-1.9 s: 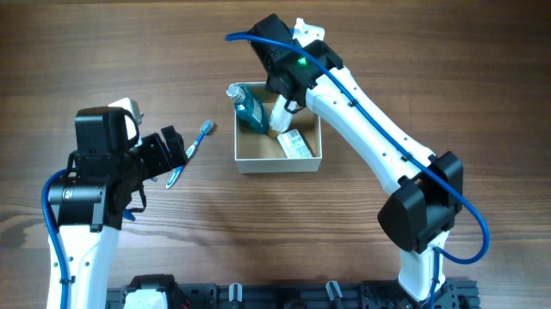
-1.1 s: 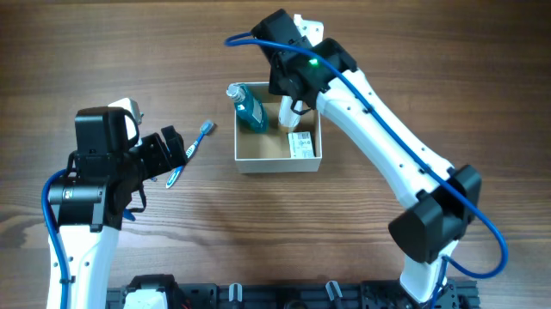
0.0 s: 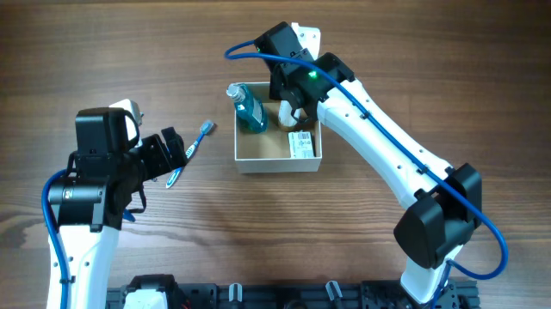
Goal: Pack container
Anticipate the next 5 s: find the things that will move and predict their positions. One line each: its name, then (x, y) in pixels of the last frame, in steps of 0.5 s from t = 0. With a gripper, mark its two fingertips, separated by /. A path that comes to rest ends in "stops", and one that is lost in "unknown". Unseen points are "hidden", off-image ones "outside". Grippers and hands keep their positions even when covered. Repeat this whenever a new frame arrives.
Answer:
teal mouthwash bottle: (249, 108) (249, 108) (249, 108) (249, 108) (249, 108) (249, 108) (249, 108) (249, 108) (261, 111) (265, 111) (257, 109)
robot's left gripper: (136, 156)/(180, 141) (136, 157)/(180, 141) (136, 157)/(180, 141) (136, 156)/(180, 141) (157, 130)/(196, 118) (204, 83)/(242, 70) (227, 91)/(248, 84) (231, 95)/(246, 91) (239, 94)/(249, 91) (260, 98)/(270, 97) (250, 92)/(260, 91)
robot's right gripper: (295, 80)/(296, 80) (290, 87)/(307, 88) (290, 88)/(309, 89) (306, 59)/(335, 62) (410, 73)/(437, 86) (409, 80)/(438, 89) (414, 80)/(442, 91) stops

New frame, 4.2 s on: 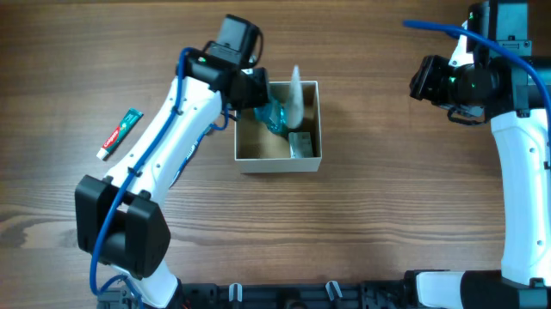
teal mouthwash bottle: (269, 112) (262, 110) (254, 108) (246, 106) stops
robot's left gripper: (255, 97)/(265, 96) (256, 95)/(266, 94) (245, 91)/(255, 90) (231, 89)/(255, 88) (217, 82)/(253, 80) (146, 104)/(196, 97) (174, 152)/(215, 150) (181, 156)/(220, 157) (180, 156)/(218, 156) (183, 157)/(219, 158) (197, 161)/(205, 161)

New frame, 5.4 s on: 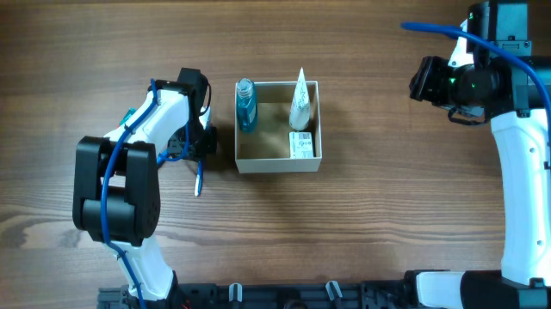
blue and white toothbrush: (201, 158) (198, 133) (244, 114) (261, 132) (278, 149) stops
blue disposable razor: (160, 160) (160, 160) hidden hidden (160, 160) (160, 160) (160, 160) (160, 160) (160, 161) (166, 163) (179, 131)
robot's left gripper: (201, 161)/(201, 161) (198, 131)/(198, 131) (246, 123)/(246, 123) (275, 129)/(275, 130) (277, 131)/(278, 144) (252, 112)/(270, 147) (141, 112)/(181, 119) (162, 150)/(194, 154) (160, 159)/(188, 163) (171, 162)/(172, 163) (178, 140)/(179, 140)

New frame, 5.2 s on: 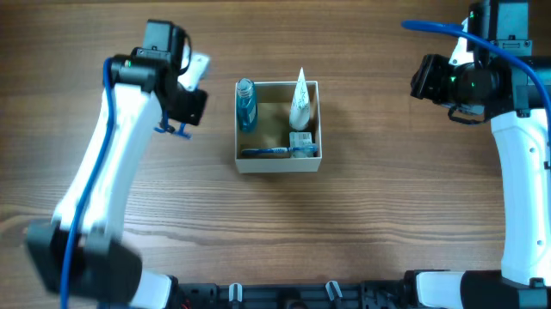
blue disposable razor: (185, 115) hidden hidden (262, 141) stops
red and green toothpaste tube: hidden (120, 134) (120, 134) (120, 134) (120, 134) (120, 134) (121, 133) (121, 130) (122, 127) (150, 130) (219, 141)
robot's left gripper: (192, 107)/(193, 107) (263, 123)/(263, 124) (257, 117)/(270, 143) (138, 89)/(187, 102) (85, 129)/(126, 121) (105, 139)/(141, 134) (115, 138)/(133, 136) (121, 138)/(128, 137) (124, 136)/(124, 136) (126, 96)/(127, 96) (249, 102)/(249, 102)

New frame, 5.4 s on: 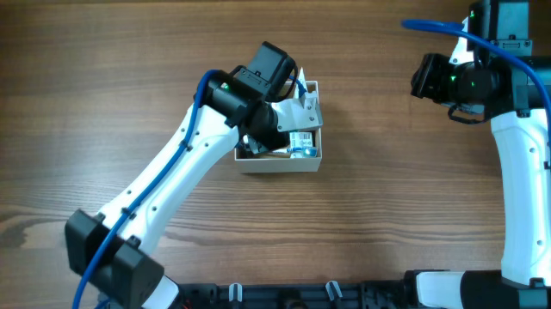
robot's left gripper: (280, 133)/(280, 134) (273, 115)/(281, 157) (205, 71)/(243, 100) (137, 78)/(183, 79) (118, 92)/(171, 94) (108, 162)/(166, 163) (118, 180)/(172, 180) (119, 183)/(173, 184) stops
robot's right gripper: (415, 80)/(444, 89) (415, 80)/(444, 89) (405, 63)/(438, 67) (377, 56)/(426, 55) (395, 83)/(447, 84) (403, 155)/(453, 157) (400, 159)/(449, 161) (401, 162)/(450, 162) (388, 162)/(435, 154) (379, 161)/(427, 150) (375, 165)/(422, 154)

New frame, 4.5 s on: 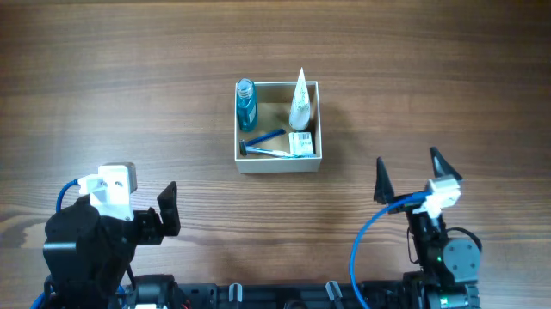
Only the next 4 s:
robot's left gripper: (120, 184)/(174, 184) (120, 184)/(174, 184) (120, 184)/(174, 184) (119, 186)/(173, 186) (138, 178)/(187, 181) (132, 151)/(185, 157) (148, 161)/(196, 168) stops

